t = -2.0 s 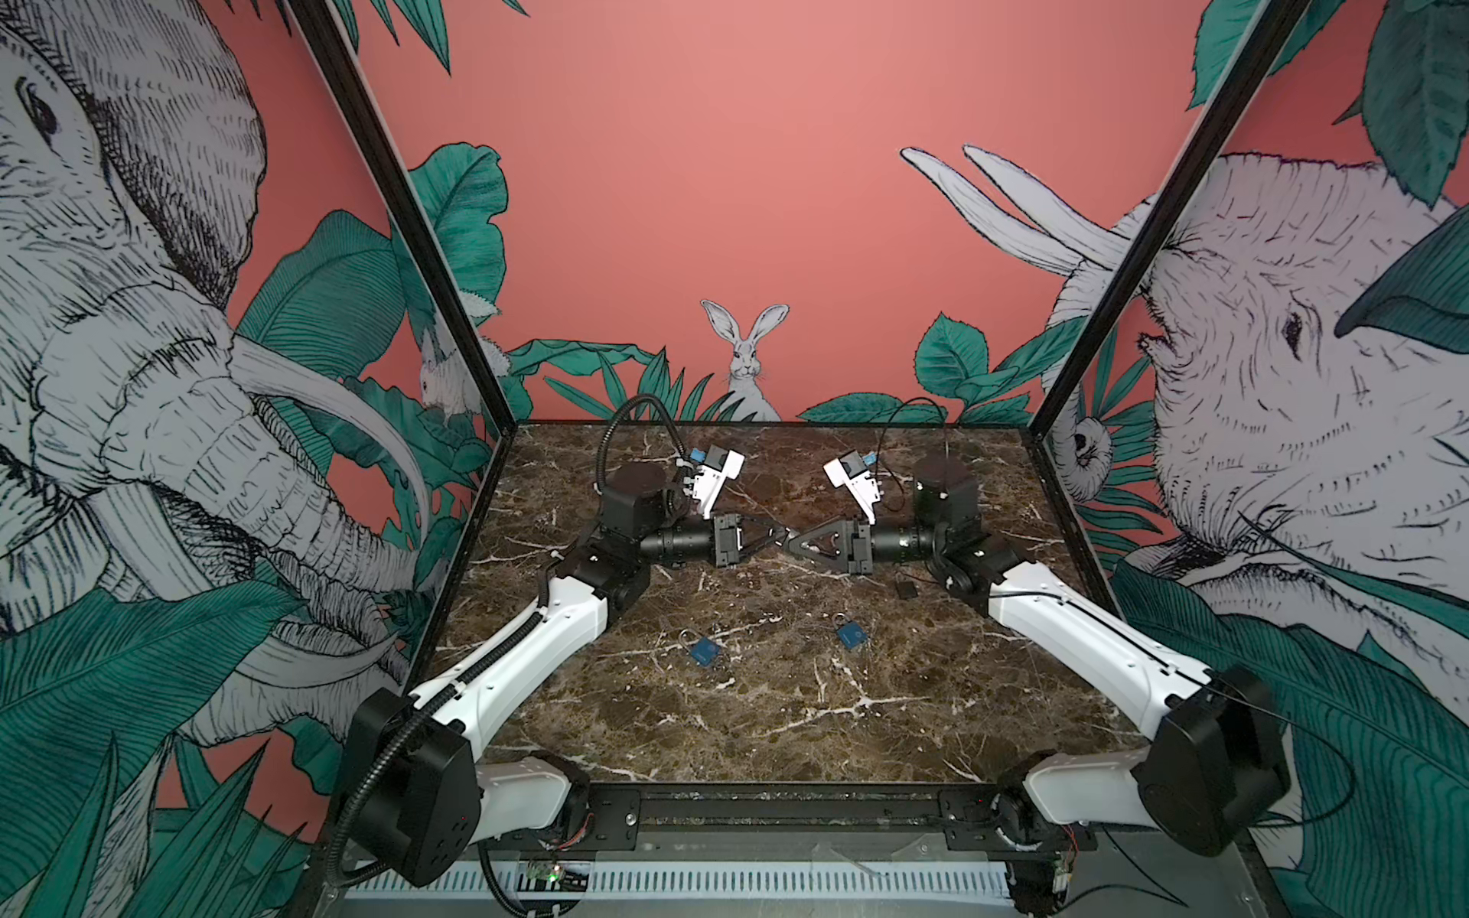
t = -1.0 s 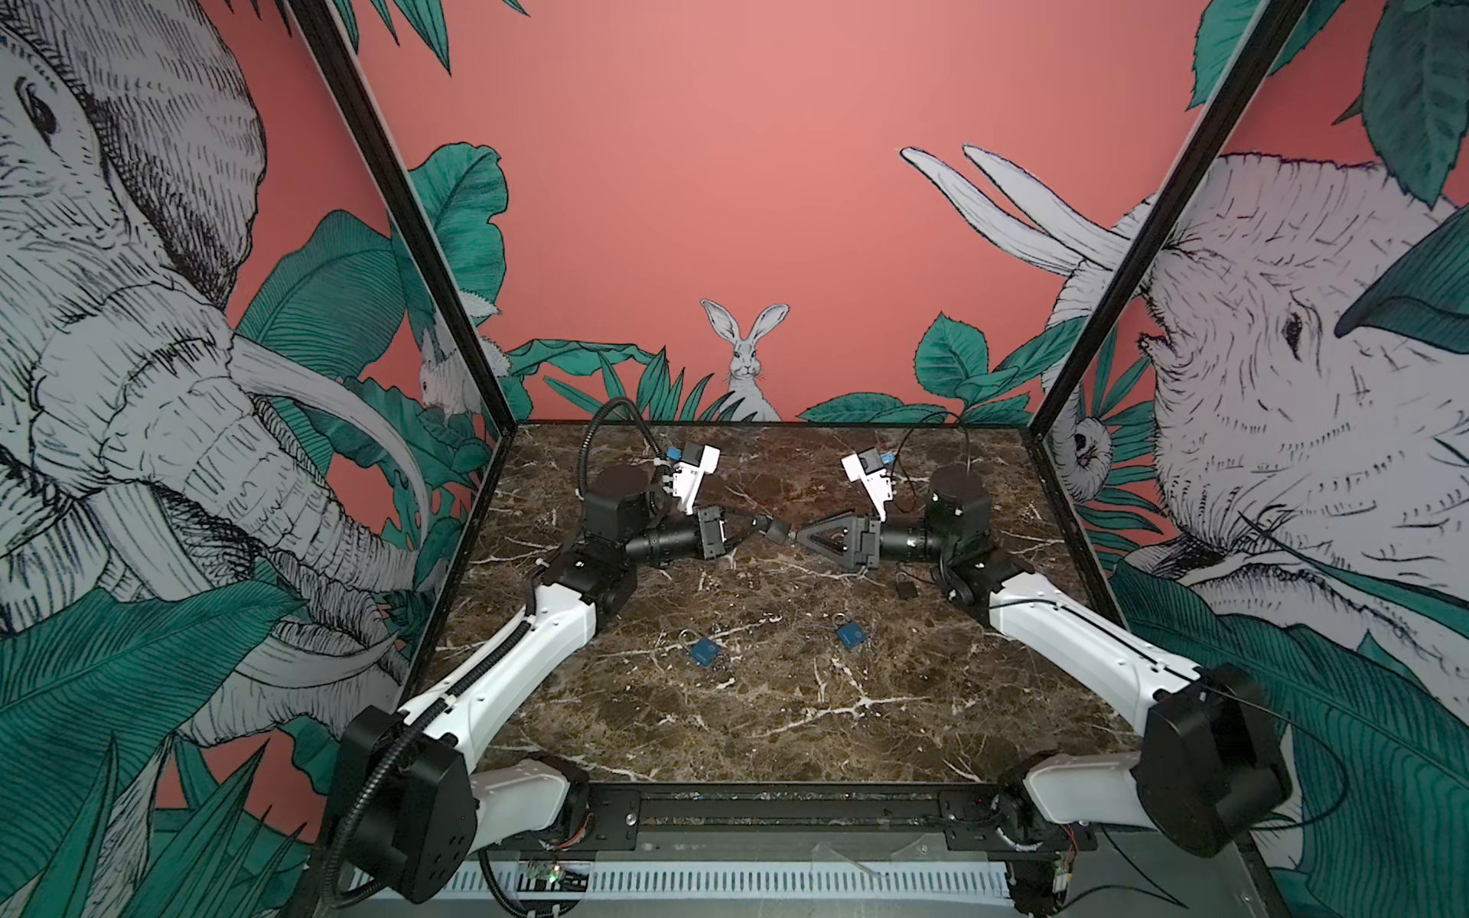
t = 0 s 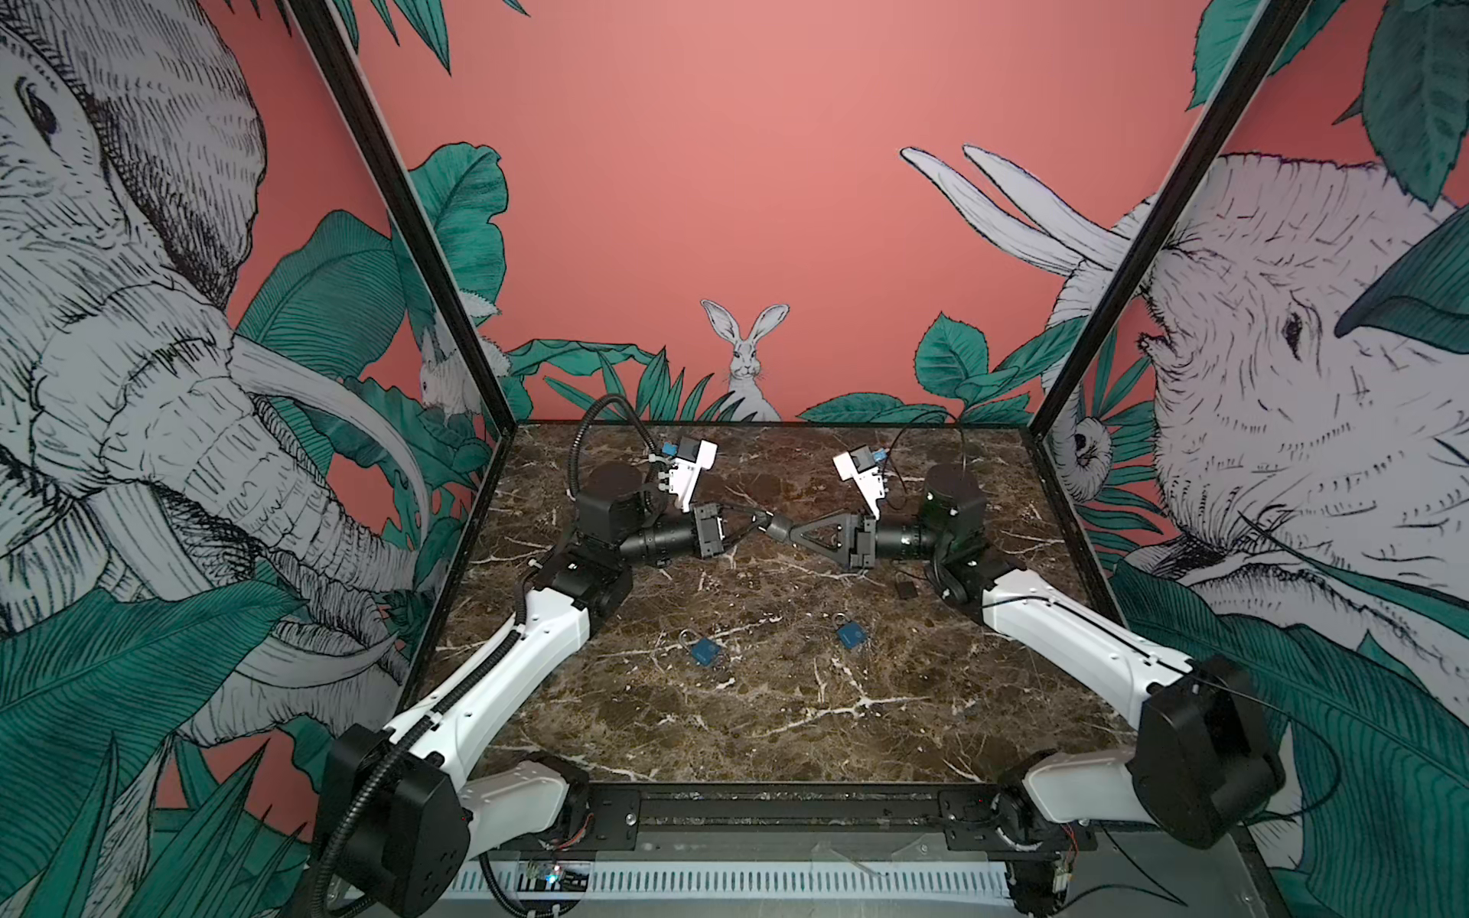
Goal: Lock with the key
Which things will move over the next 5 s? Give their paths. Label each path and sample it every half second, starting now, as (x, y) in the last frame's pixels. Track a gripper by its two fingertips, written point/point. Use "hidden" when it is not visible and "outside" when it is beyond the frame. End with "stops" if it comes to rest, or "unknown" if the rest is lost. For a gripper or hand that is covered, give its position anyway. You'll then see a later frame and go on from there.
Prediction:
small dark padlock: (769, 523) (761, 519) (748, 515) (746, 526) (769, 561) (786, 581) (793, 581) stops
small silver key: (790, 532) (786, 530) (795, 526) (821, 523) (841, 534) (843, 545) (838, 553) hidden hidden hidden hidden
robot's left gripper: (762, 515)/(762, 515) (756, 511)/(757, 511) (729, 494)/(729, 494) (732, 523)/(733, 522) (774, 554)/(775, 554) (785, 574)/(786, 573) (796, 566)/(797, 566) (797, 569)/(798, 569) (794, 570)/(800, 568) (775, 561)/(785, 560) (746, 533)/(756, 531)
robot's right gripper: (791, 537)/(791, 536) (790, 537)/(790, 537) (801, 536)/(801, 536) (829, 531)/(829, 531) (851, 542)/(851, 542) (850, 547)/(850, 547) (841, 556)/(841, 556) (839, 558)/(839, 558) (836, 556)/(837, 556) (832, 567)/(832, 567) (822, 585)/(822, 585)

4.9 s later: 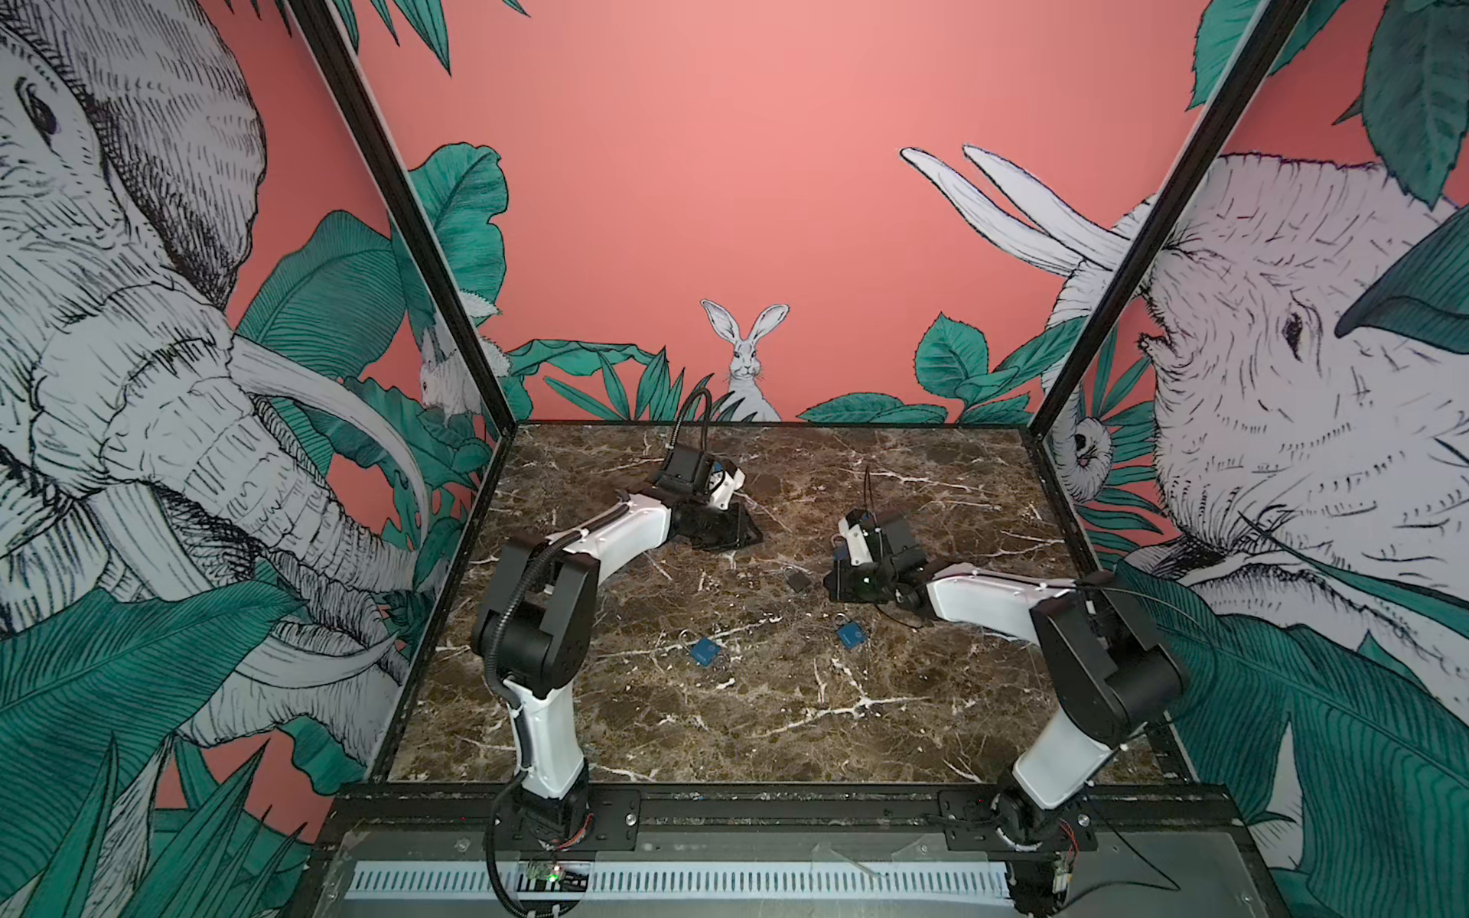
robot's left gripper: (751, 540)/(761, 538) (741, 535)/(751, 533) (739, 533)/(749, 531) (735, 537)/(745, 534) (677, 548)/(687, 545) (619, 584)/(628, 578) (609, 580)/(618, 573) stops
robot's right gripper: (824, 582)/(824, 582) (814, 571)/(814, 571) (810, 572)/(811, 572) (807, 570)/(814, 571) (784, 592)/(795, 587) (721, 645)/(737, 628) (690, 654)/(706, 633) (690, 661)/(706, 641) stops

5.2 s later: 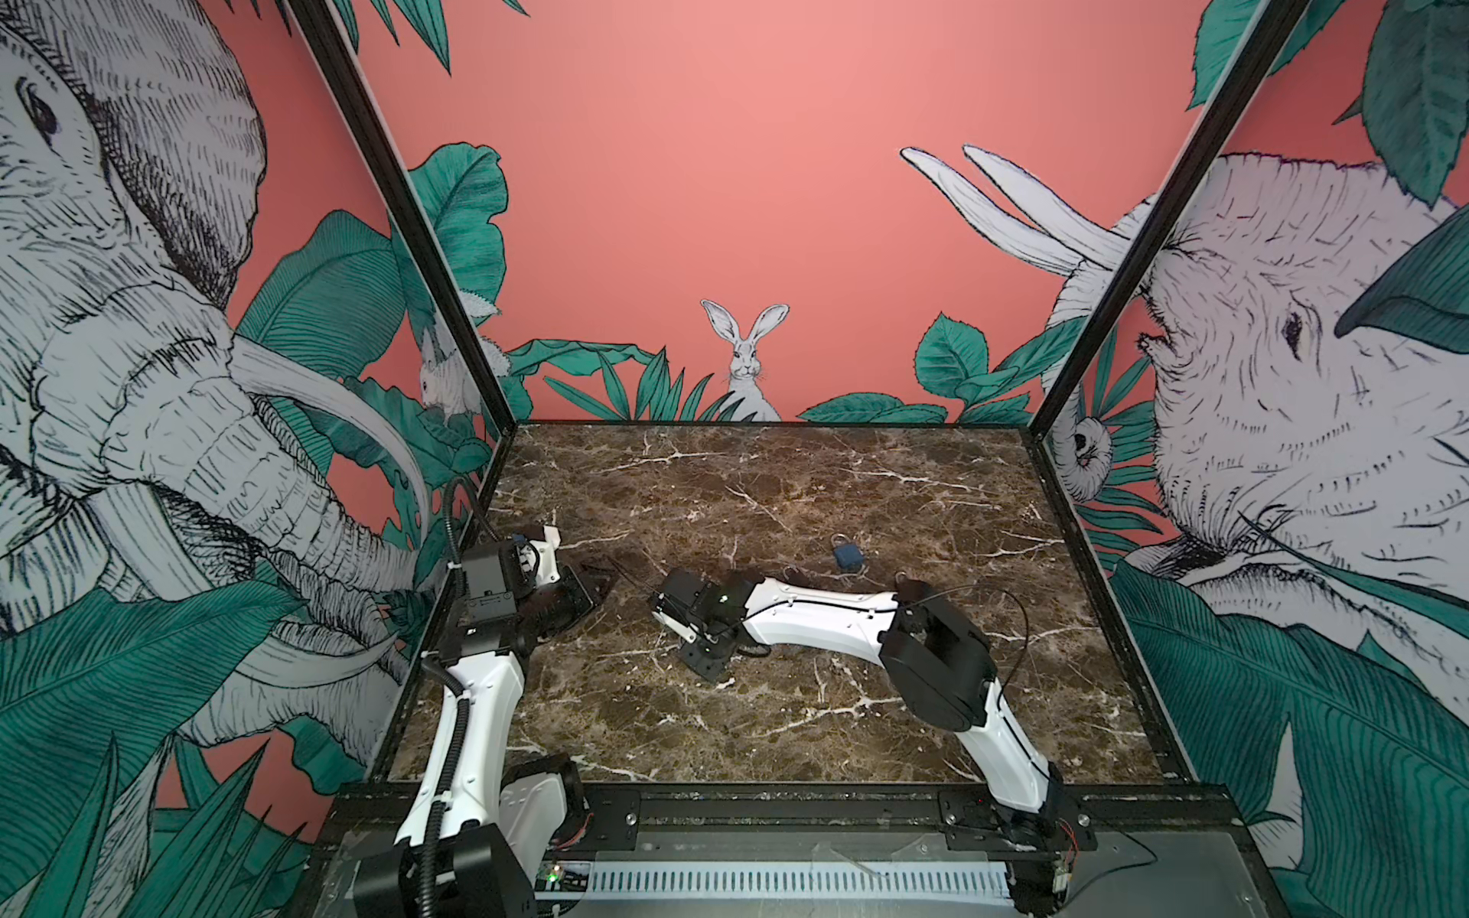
blue padlock: hidden hidden (732, 576) (740, 571) (741, 571) (744, 570) (750, 553) (760, 532) (768, 522) stops
robot's left gripper: (608, 583)/(616, 576) (641, 584)/(650, 577) (694, 567)/(705, 562) (716, 566)/(728, 561) (728, 561)/(737, 558) (737, 557)/(739, 557) (738, 541)/(739, 540) (753, 513)/(754, 512) stops
robot's right gripper: (698, 660)/(709, 646) (713, 603)/(726, 590) (735, 591)/(749, 578) (739, 585)/(753, 573) (738, 585)/(752, 574) (740, 584)/(753, 573) (783, 551)/(804, 542) (775, 539)/(789, 527) (772, 527)/(781, 518) stops

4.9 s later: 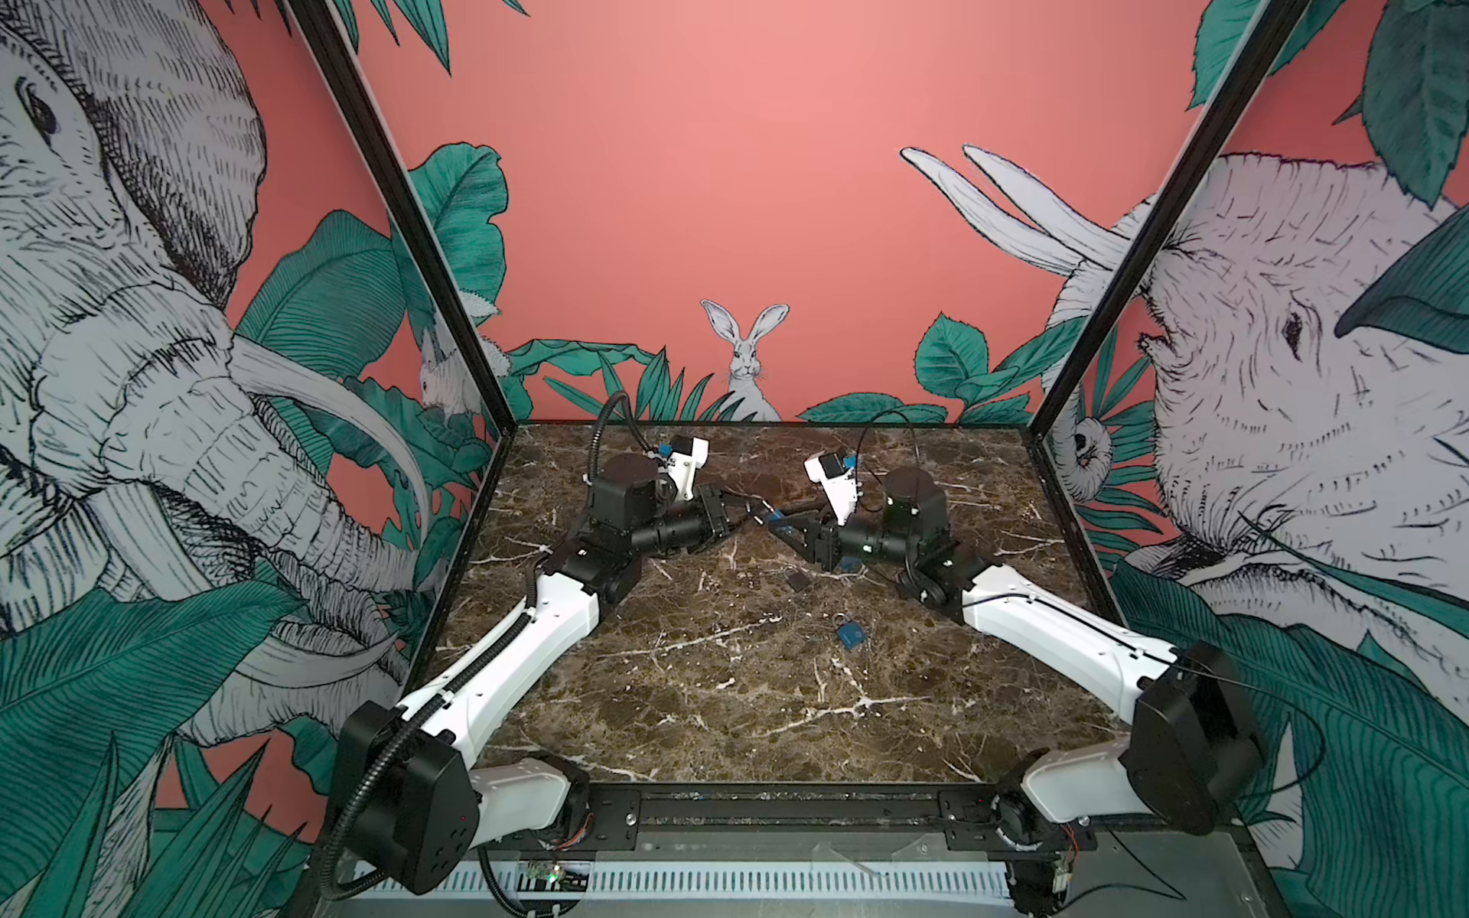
blue padlock: (771, 516) (771, 516) (771, 515) (781, 517) (785, 528) (781, 533) (781, 536) stops
robot's left gripper: (761, 507)/(762, 506) (762, 506)/(763, 505) (761, 503)/(762, 502) (751, 499)/(761, 494) (730, 495)/(741, 493) (756, 520)/(764, 519) stops
robot's right gripper: (770, 526)/(779, 518) (771, 523)/(777, 517) (770, 523)/(773, 520) (778, 522)/(779, 520) (788, 536)/(789, 535) (781, 534)/(781, 534) (782, 538)/(781, 538) stops

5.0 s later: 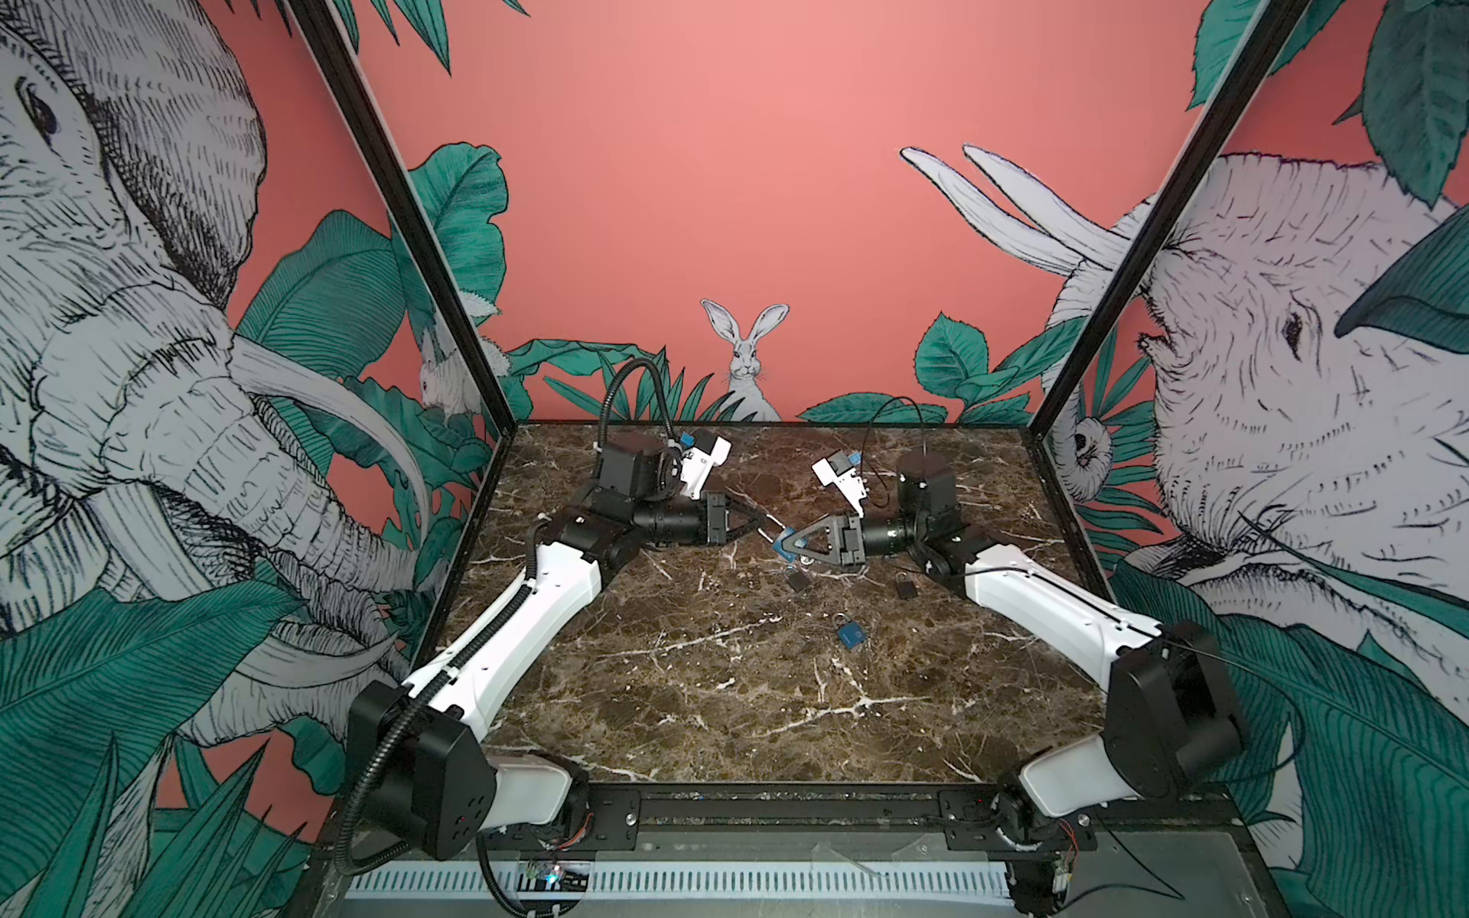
robot's left gripper: (759, 521)/(765, 521) (761, 523)/(766, 522) (763, 513)/(764, 513) (763, 510)/(764, 510) (764, 523)/(765, 523) (770, 538)/(772, 538) (783, 558)/(785, 557) (784, 561)/(787, 561) (757, 524)/(760, 523) (756, 511)/(762, 508) (754, 524)/(763, 521)

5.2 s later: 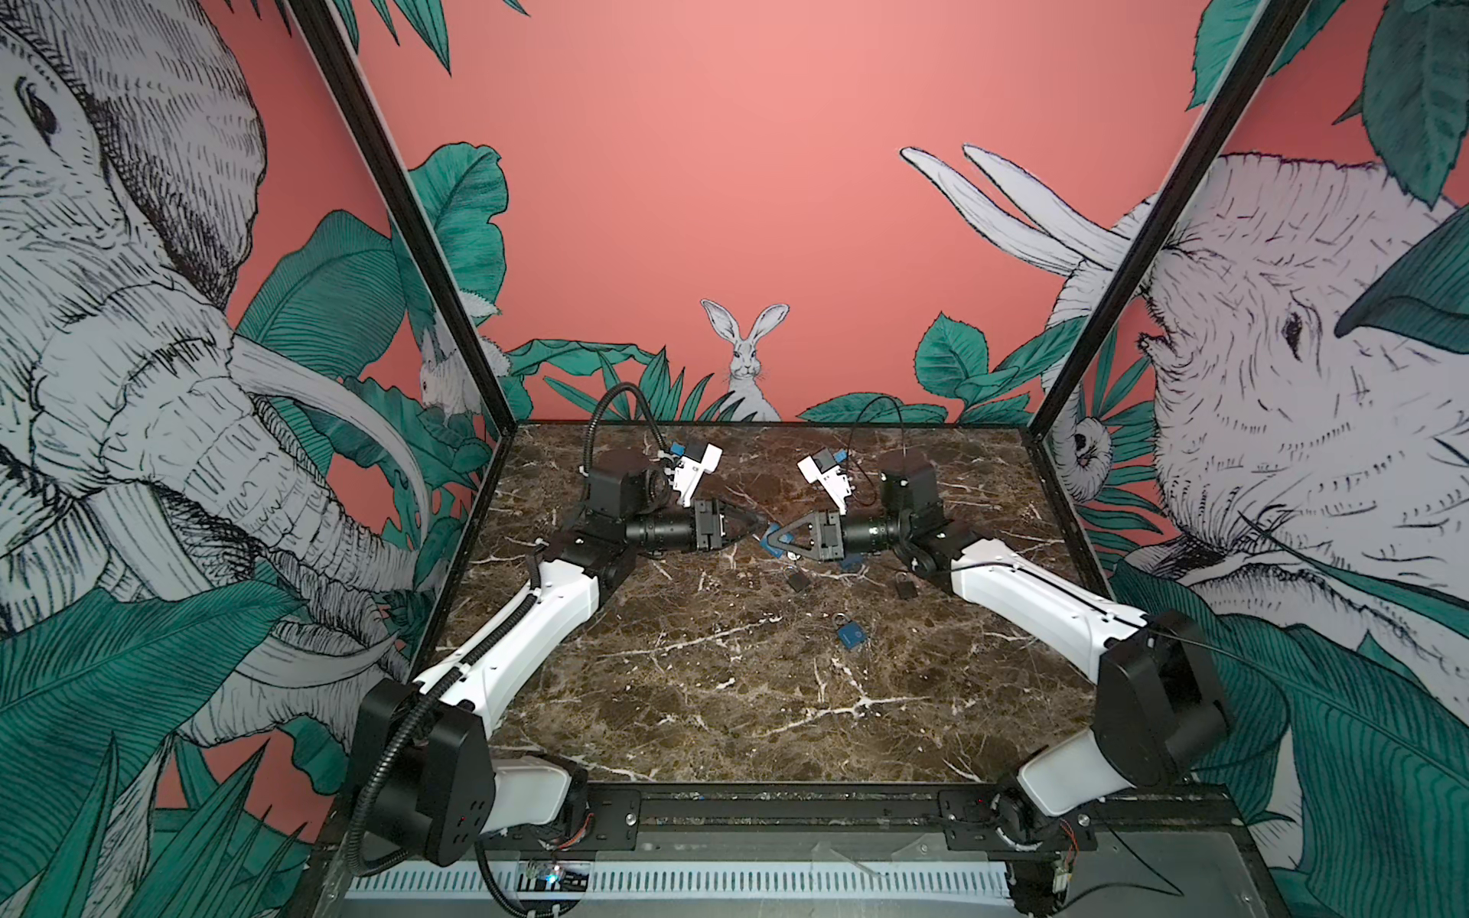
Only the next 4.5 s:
blue padlock: (774, 539) (767, 549) (767, 542) (767, 540) (765, 535) (764, 531) (763, 528) (762, 526) (764, 524) (752, 512)
robot's left gripper: (753, 523)/(763, 521) (738, 524)/(751, 521) (760, 530)/(764, 529) (761, 528)/(764, 528) (758, 522)/(762, 521) (756, 519)/(761, 517) (747, 516)/(752, 514) (748, 516)/(752, 513) (750, 514)/(751, 514) (738, 504)/(738, 503)

